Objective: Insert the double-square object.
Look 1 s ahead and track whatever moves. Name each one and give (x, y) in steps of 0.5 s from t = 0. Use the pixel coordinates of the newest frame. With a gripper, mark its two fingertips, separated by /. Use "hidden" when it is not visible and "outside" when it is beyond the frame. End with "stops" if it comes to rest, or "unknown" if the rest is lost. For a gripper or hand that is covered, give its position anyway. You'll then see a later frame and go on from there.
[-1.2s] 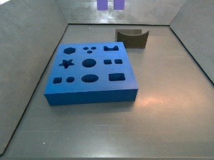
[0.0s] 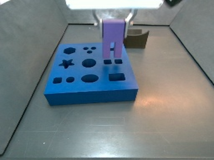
purple double-square peg: (113, 38) (112, 44) (116, 50)
robot gripper: (101, 37)/(126, 37) (101, 44)/(124, 44) (105, 49)/(128, 49)

